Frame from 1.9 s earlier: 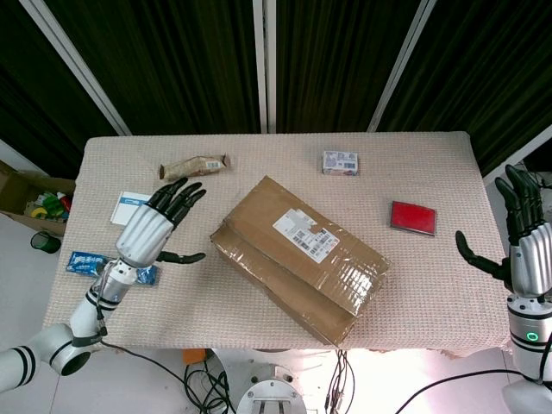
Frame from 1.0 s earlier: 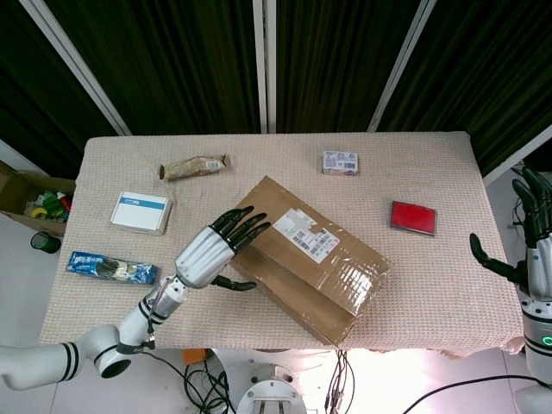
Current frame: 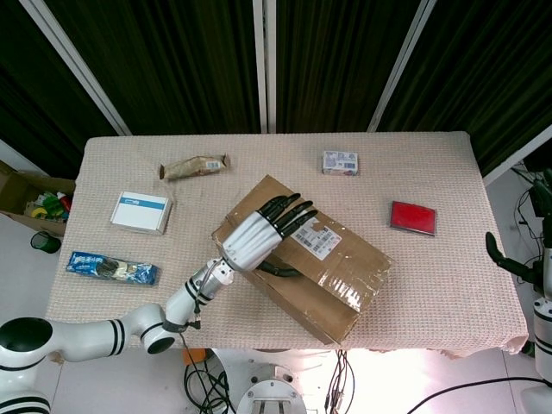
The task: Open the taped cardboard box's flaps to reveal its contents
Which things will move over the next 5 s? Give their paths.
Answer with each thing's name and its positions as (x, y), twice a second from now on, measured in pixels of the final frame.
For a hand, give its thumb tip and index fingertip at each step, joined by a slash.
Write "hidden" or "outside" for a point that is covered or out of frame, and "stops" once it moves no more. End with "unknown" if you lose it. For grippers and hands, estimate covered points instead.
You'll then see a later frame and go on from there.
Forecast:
brown cardboard box: (301, 259) (301, 259) (302, 256) (306, 250) (300, 260) (300, 260) (299, 260) (291, 260) stops
left robot hand: (303, 273)/(317, 211) (317, 257)/(338, 192) (344, 234)/(370, 168) (380, 206)/(407, 144) (384, 202)/(406, 143) (336, 235)/(326, 229) (327, 246)/(324, 229) (313, 242)/(312, 226) (305, 241)/(306, 221) (291, 247)/(274, 219) (233, 261)/(196, 240)
right robot hand: (488, 233)/(535, 180) (498, 231)/(544, 179) (508, 229)/(550, 178) (517, 229)/(550, 179) (518, 228)/(550, 179) (494, 229)/(542, 176) (499, 229)/(547, 176) (493, 229)/(539, 176) (490, 230)/(534, 177) (485, 228)/(528, 175) (465, 230)/(499, 178)

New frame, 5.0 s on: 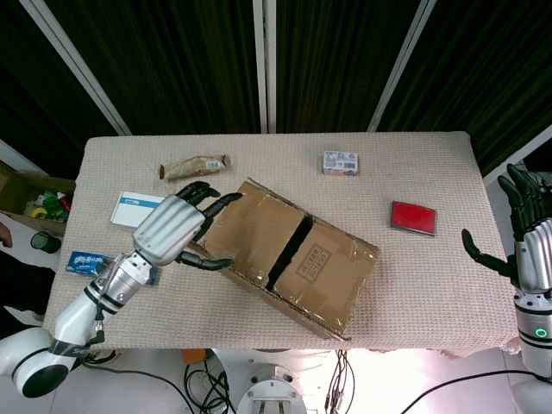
brown cardboard box: (287, 260) (287, 265) (287, 265) (287, 265) (285, 264) (273, 262) (263, 258) (257, 252) (260, 256) stops
left robot hand: (233, 261)/(196, 240) (179, 275)/(147, 261) (119, 249)/(89, 201) (82, 235)/(53, 174) (65, 231)/(36, 171) (60, 233)/(30, 172) (49, 234)/(19, 173) (35, 231)/(3, 173) (37, 230)/(5, 174) (53, 230)/(24, 174) (62, 229)/(34, 174)
right robot hand: (465, 230)/(499, 178) (450, 240)/(480, 187) (409, 242)/(414, 191) (343, 253)/(314, 207) (276, 252)/(242, 212) (243, 238)/(203, 193) (207, 221)/(163, 171) (179, 201)/(136, 149) (177, 198)/(131, 149) (205, 195)/(170, 155) (238, 207)/(227, 189)

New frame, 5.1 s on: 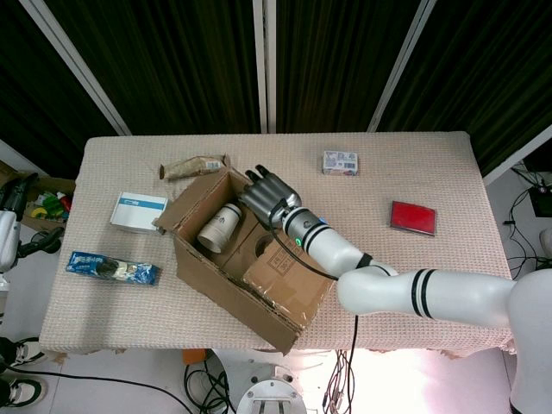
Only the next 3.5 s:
brown cardboard box: (260, 257) (260, 257) (262, 259) (265, 261) (265, 261) (266, 262) (270, 264) (266, 261)
left robot hand: (63, 229)/(36, 174) (69, 229)/(44, 176) (75, 230)/(49, 177) (85, 231)/(60, 179) (94, 232)/(70, 180) (101, 235)/(79, 181) (105, 241)/(84, 186) (104, 252)/(83, 193)
right robot hand: (244, 210)/(239, 198) (256, 233)/(249, 221) (268, 249)/(258, 233) (292, 260)/(276, 244) (322, 274)/(309, 258) (356, 292)/(339, 278) (395, 300)/(374, 283) (435, 275)/(409, 229)

